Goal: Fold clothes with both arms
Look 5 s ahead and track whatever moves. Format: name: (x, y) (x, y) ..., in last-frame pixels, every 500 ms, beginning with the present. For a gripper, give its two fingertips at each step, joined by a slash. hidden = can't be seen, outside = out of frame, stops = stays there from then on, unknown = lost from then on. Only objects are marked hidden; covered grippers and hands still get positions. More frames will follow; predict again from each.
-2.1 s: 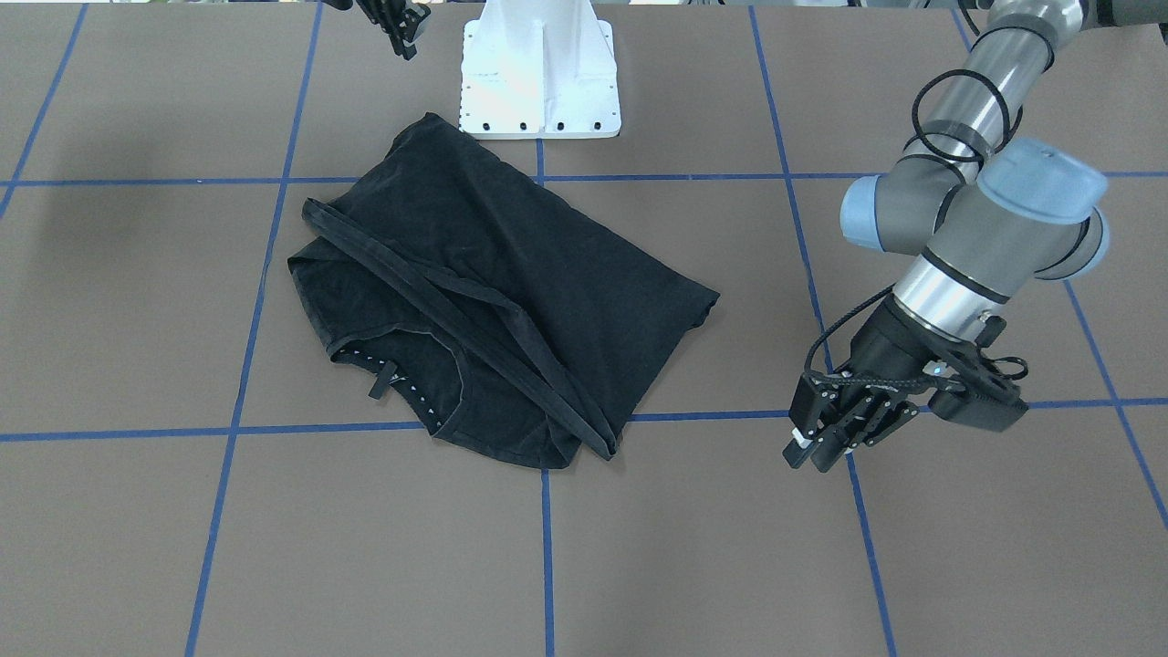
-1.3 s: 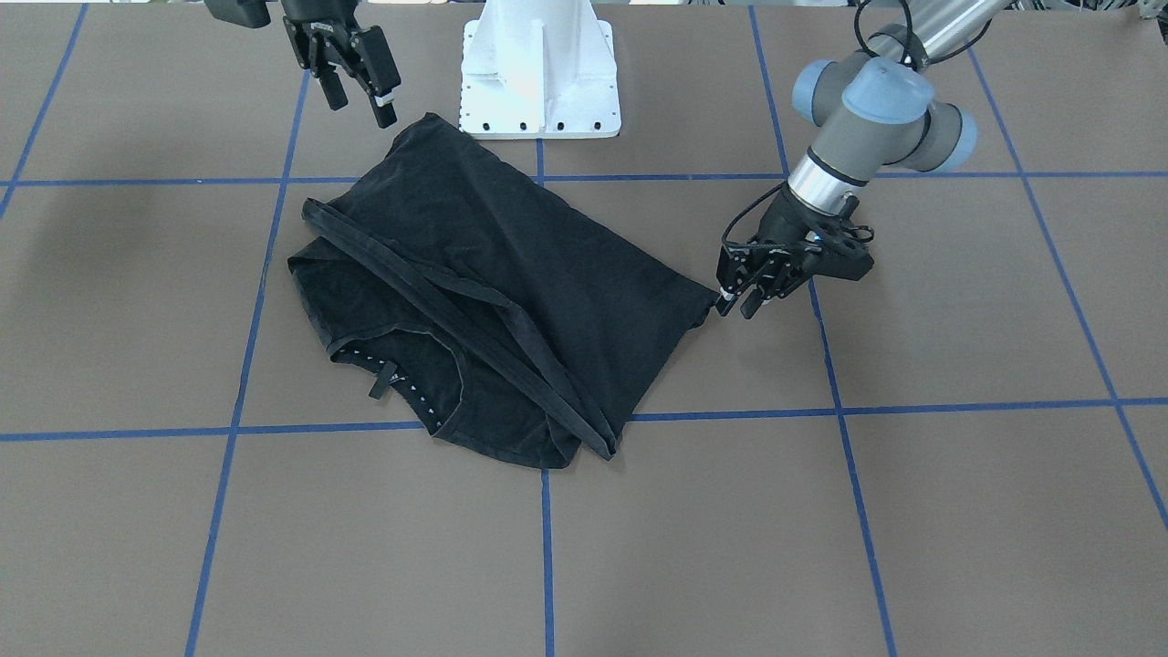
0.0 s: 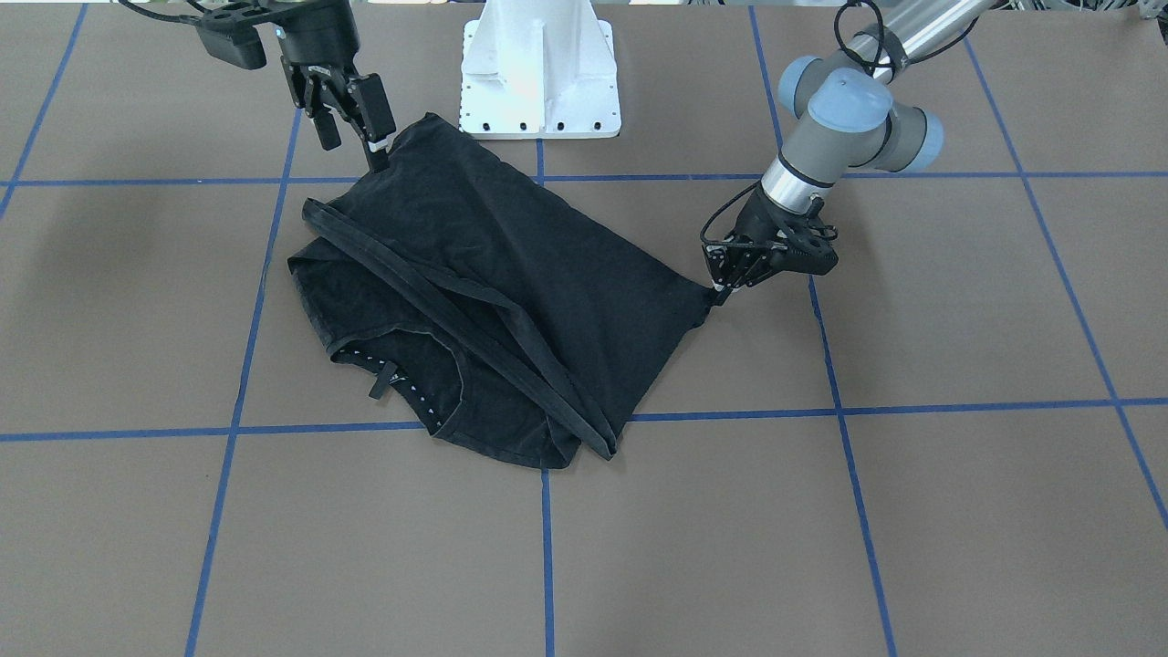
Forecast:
black T-shirt: (493, 297) (500, 307) (508, 317) (529, 385) (538, 407) (544, 420) stops
robot's left gripper: (711, 303)/(711, 303) (710, 306)/(710, 306) (728, 398)/(727, 398) (719, 528)/(718, 528) (693, 609)/(688, 609) (732, 593)/(678, 586) (793, 474)/(745, 460) (823, 436)/(778, 421) stops
robot's right gripper: (380, 171)/(335, 151) (379, 173)/(335, 152) (377, 174)/(333, 153) (375, 177)/(331, 156) (377, 184)/(333, 162) (411, 197)/(364, 175) (474, 200)/(415, 186) (508, 210)/(454, 214) (500, 220)/(473, 225) (506, 220)/(480, 225) (500, 223)/(492, 225)

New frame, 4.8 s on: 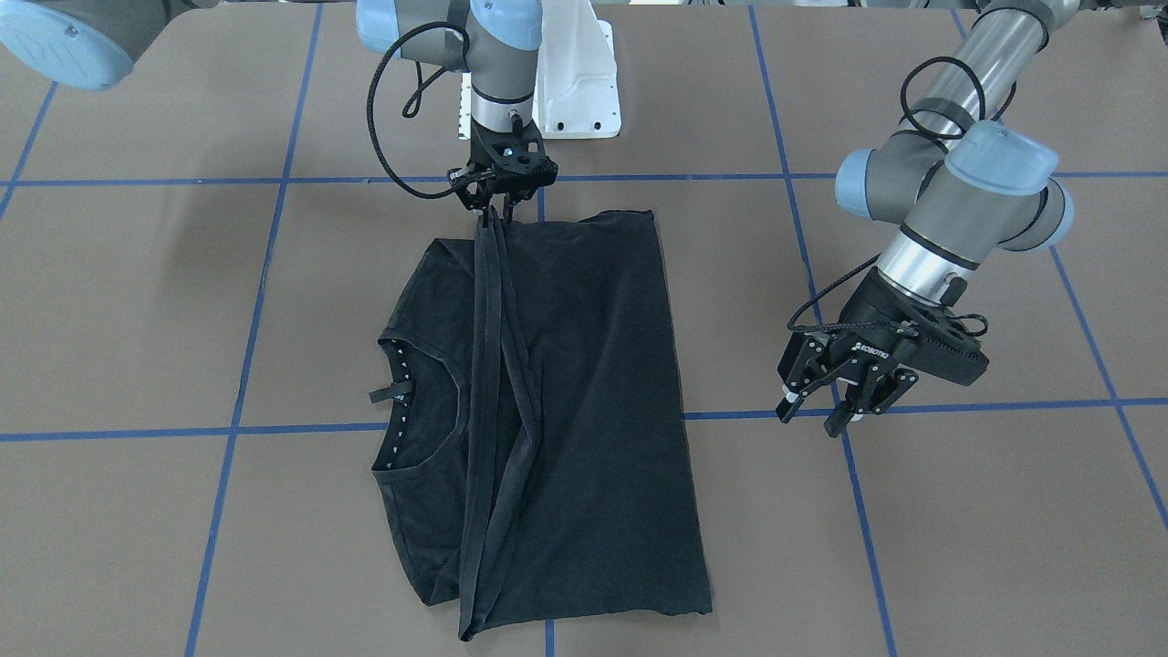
black T-shirt: (544, 420) (544, 420) (544, 420) (540, 413) (534, 404) stops
robot's right gripper: (506, 221)/(486, 225) (496, 225)/(496, 225) (487, 225)/(487, 225) (429, 195)/(429, 195) (422, 189)/(421, 189) (442, 201)/(401, 196) (463, 224)/(413, 203) (460, 251)/(419, 226) (452, 249)/(414, 226) (449, 249)/(414, 227) (439, 249)/(422, 238)

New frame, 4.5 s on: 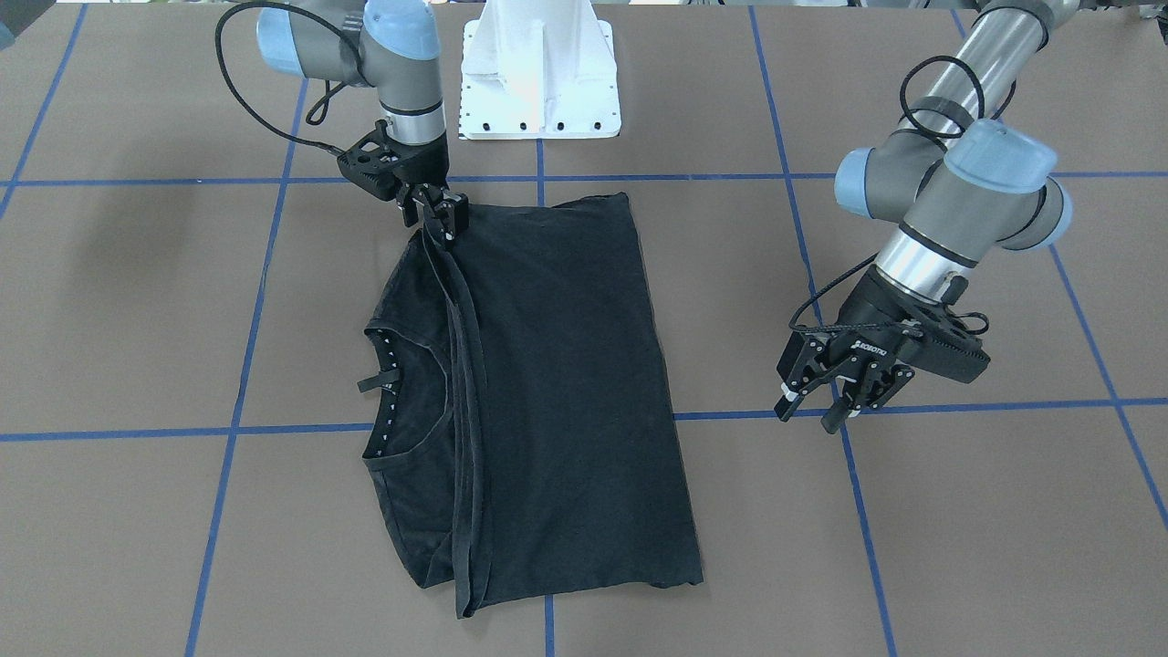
black T-shirt: (531, 400) (531, 400) (531, 400) (529, 397) (525, 391) (520, 386) (517, 379) stops
robot's left gripper: (823, 429)/(779, 417) (822, 429)/(779, 417) (822, 429)/(779, 417) (822, 429)/(779, 417) (807, 418)/(767, 408) (706, 312)/(675, 304) (651, 234)/(627, 231) (629, 202)/(608, 201) (620, 188)/(600, 186) stops
robot's right gripper: (448, 249)/(414, 227) (438, 248)/(422, 238) (431, 243)/(430, 242) (428, 234)/(427, 234) (420, 227)/(419, 227) (424, 217)/(423, 216) (416, 209)/(415, 209) (416, 206)/(415, 205) stops

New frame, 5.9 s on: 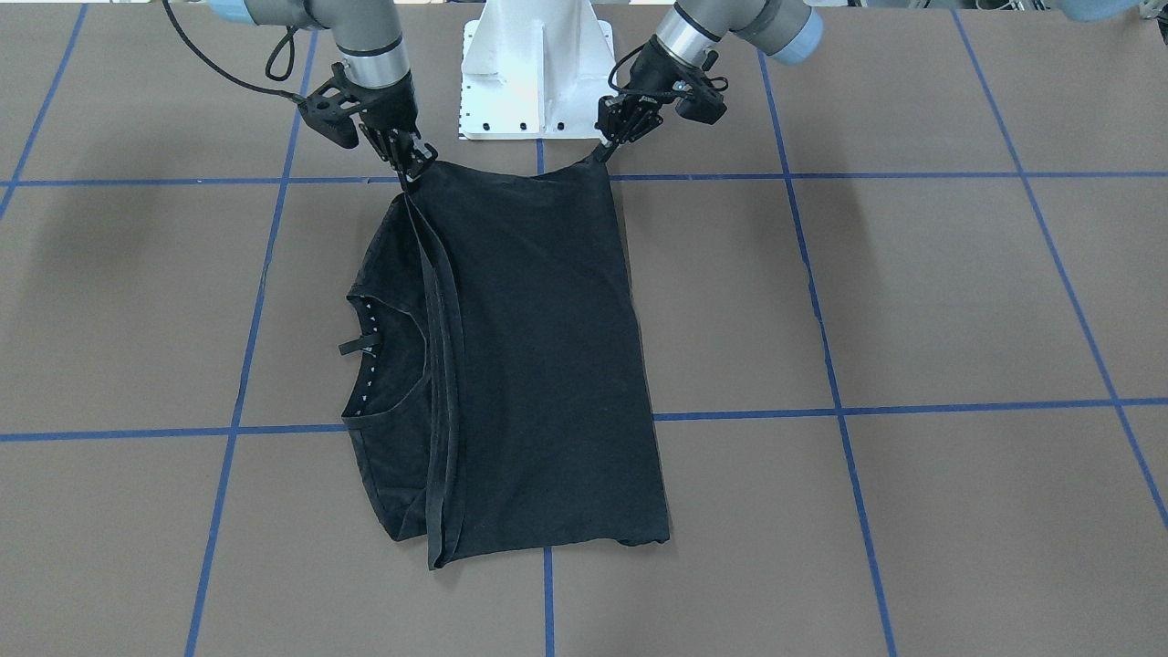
black T-shirt: (507, 361) (498, 332) (499, 352) (501, 379) (500, 406) (495, 420) (491, 433) stops
robot's left gripper: (592, 151)/(592, 151) (587, 128)/(587, 128) (608, 180)/(608, 180) (618, 271)/(618, 271) (637, 373)/(637, 373) (665, 450)/(664, 450) (699, 505)/(673, 515) (713, 516)/(681, 525) (739, 490)/(704, 491) (914, 434)/(874, 420) (1166, 399)/(1092, 368)
robot's right gripper: (410, 187)/(409, 186) (396, 157)/(395, 157) (377, 196)/(376, 195) (384, 289)/(383, 288) (382, 373)/(381, 372) (382, 445)/(381, 444) (395, 521)/(381, 509) (385, 584)/(321, 535) (356, 522)/(292, 483) (171, 456)/(98, 438) outside

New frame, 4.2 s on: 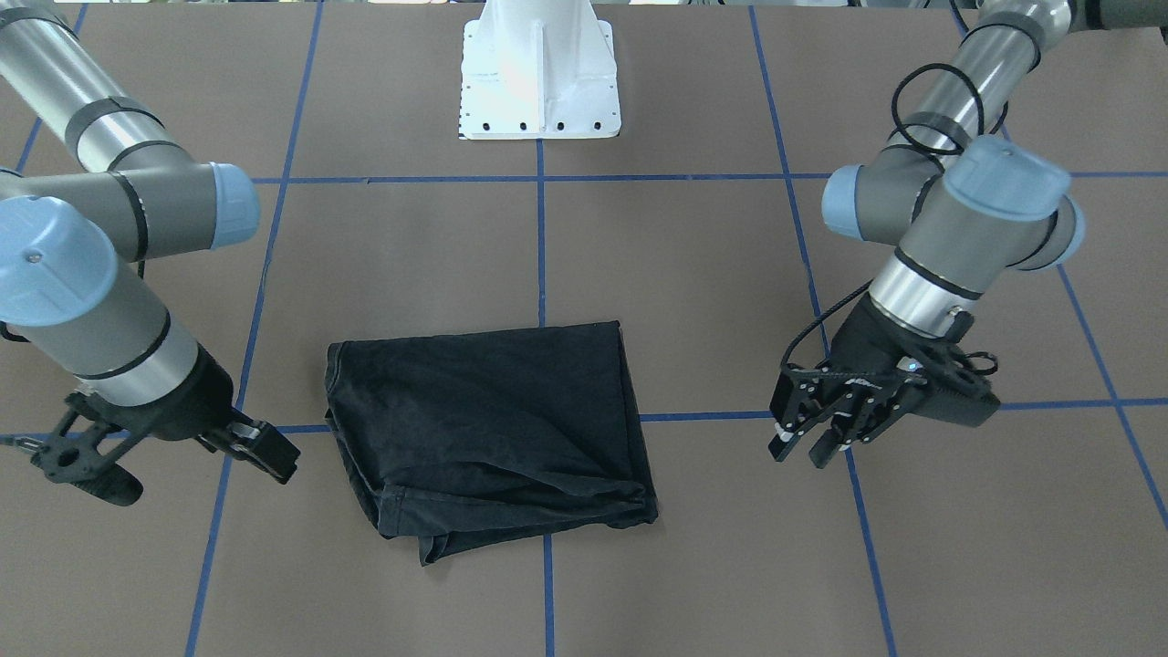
robot's left gripper: (807, 465)/(769, 458) (1024, 416)/(978, 396) outside/(1151, 343) outside/(1161, 312) outside outside outside outside outside stops
robot's right gripper: (295, 479)/(230, 450) (41, 434)/outside outside outside outside outside outside outside outside outside outside

